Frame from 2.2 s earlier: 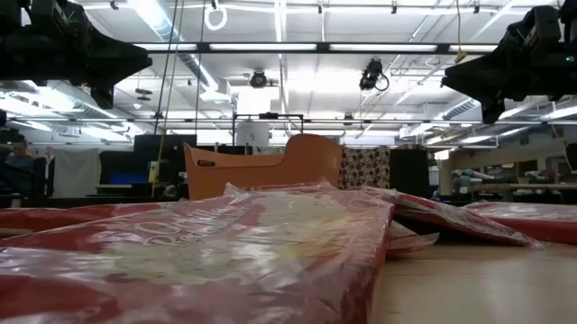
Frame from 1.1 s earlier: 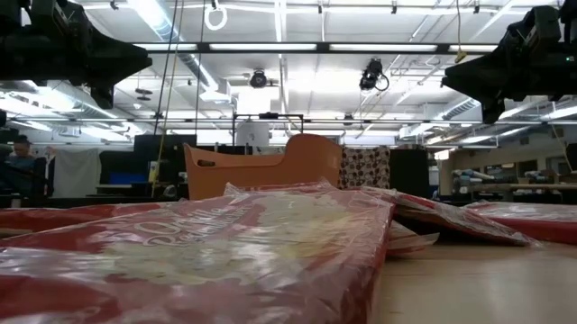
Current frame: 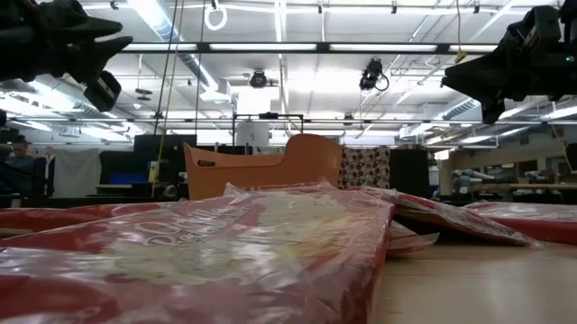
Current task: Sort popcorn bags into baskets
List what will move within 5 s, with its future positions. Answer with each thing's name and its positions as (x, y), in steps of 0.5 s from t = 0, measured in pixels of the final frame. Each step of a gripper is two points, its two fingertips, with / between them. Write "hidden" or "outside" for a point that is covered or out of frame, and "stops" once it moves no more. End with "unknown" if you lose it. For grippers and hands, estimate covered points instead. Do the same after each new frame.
red popcorn bag: (527, 222) (527, 222) (527, 222) (527, 222) (527, 222) (527, 222) (527, 222) (527, 222) (527, 222) (527, 222) (462, 188)
robot's left gripper: (132, 44)/(126, 33) (145, 45)/(141, 35) (153, 67)/(151, 59) (154, 77)/(154, 69) (153, 65)/(152, 57) stops
robot's right gripper: (444, 73)/(441, 81) (445, 52)/(443, 61) (423, 95)/(423, 102) (362, 95)/(363, 98) (300, 115)/(301, 113) (320, 142)/(321, 134) (326, 126)/(324, 120) (396, 146)/(384, 146) (456, 184)/(435, 183) (467, 217)/(446, 216) (460, 218)/(458, 218)

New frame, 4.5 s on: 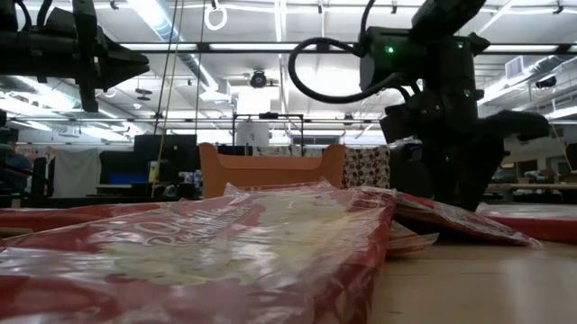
orange plastic basket: (271, 179) (271, 179) (271, 179) (271, 179) (271, 179) (280, 179) (295, 179) (303, 178) stops
red popcorn bag: (527, 222) (462, 188) (397, 153) (356, 118) (327, 101) (313, 125) (323, 158) (325, 171) hidden hidden hidden
robot's right gripper: (467, 217)/(446, 216) (460, 218)/(458, 218) (396, 127)/(395, 127) (352, 65)/(351, 65) (322, 62)/(321, 62) (314, 95)/(313, 95) (319, 136)/(319, 136) (319, 152)/(317, 150) (325, 140)/(319, 132) (359, 138)/(356, 136) (362, 148)/(362, 147)

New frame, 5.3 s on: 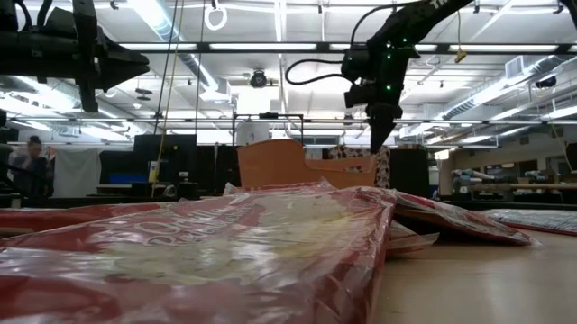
orange plastic basket: (306, 178) (323, 178) (339, 178) (340, 178) (347, 178) stops
red popcorn bag: (320, 214) (320, 214) (320, 214) (320, 214) (320, 214) (320, 214) (320, 214) (321, 215) (322, 216) (322, 214) (311, 189)
red popcorn bag: (212, 255) (212, 255) (212, 255) (212, 255) (212, 255) (212, 255) (212, 255) (213, 256) (214, 258) (215, 258) (214, 270)
red popcorn bag: (442, 216) (442, 216) (442, 216) (442, 216) (442, 216) (442, 216) (442, 216) (442, 216) (443, 216) (445, 217) (458, 218)
robot's right gripper: (373, 152)/(373, 152) (383, 161)/(382, 160) (395, 153)/(393, 153) (395, 152)/(394, 151) (406, 151)/(404, 151) (353, 119)/(349, 119) (344, 123)/(327, 135) (316, 168)/(304, 175) (312, 188)/(303, 191) (315, 196)/(313, 196) (313, 154)/(313, 154)

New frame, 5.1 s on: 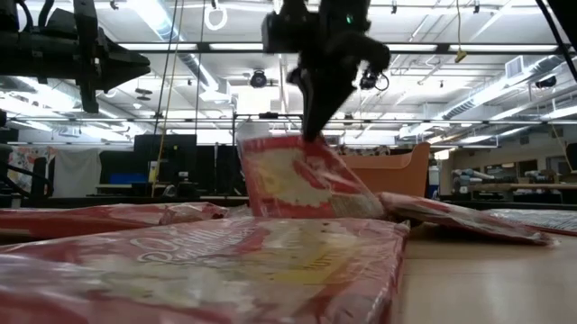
orange plastic basket: (352, 178) (352, 178) (352, 178) (352, 178) (390, 179) stops
red popcorn bag: (308, 183) (329, 126) (349, 70) (378, 115) (397, 162) (390, 171) hidden hidden hidden hidden hidden
red popcorn bag: (461, 218) (467, 219) (474, 221) stops
robot's right gripper: (309, 136)/(309, 136) (320, 75)/(320, 75) (353, 32)/(353, 32) (377, 75)/(377, 75) (378, 128)/(377, 127) (366, 139)/(365, 139) (354, 133)/(349, 127) (366, 136)/(362, 134) (370, 135)/(366, 136) (385, 129)/(376, 131) (374, 159)/(358, 157)

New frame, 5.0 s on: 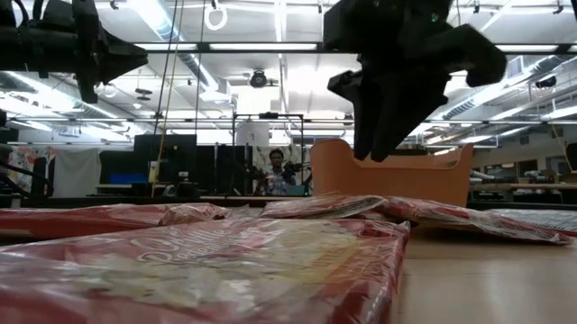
red popcorn bag: (325, 208) (325, 208) (325, 208) (298, 209) (297, 173) (324, 134) (386, 115) (389, 94) (407, 132) hidden hidden
robot's right gripper: (374, 159)/(358, 157) (397, 187)/(354, 165) (377, 212)/(340, 191) (354, 203)/(347, 199) (333, 155)/(332, 155) (337, 79)/(337, 79) (381, 66)/(381, 66) (386, 43)/(386, 43) (402, 96)/(402, 96) (377, 143)/(378, 142) (339, 157)/(339, 155)

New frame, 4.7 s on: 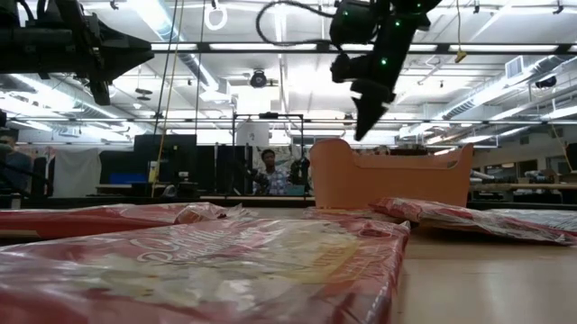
orange plastic basket: (390, 179) (390, 179) (370, 179) (350, 179) (344, 179) (348, 180) stops
robot's right gripper: (356, 139)/(357, 138) (327, 176)/(328, 175) (276, 168)/(277, 167) (305, 147)/(306, 147) (361, 157)/(357, 156) (397, 161)/(392, 157) (374, 142)/(371, 139) (391, 130)/(386, 131) (497, 166)/(488, 162) (528, 213)/(527, 197) (510, 221)/(515, 207)

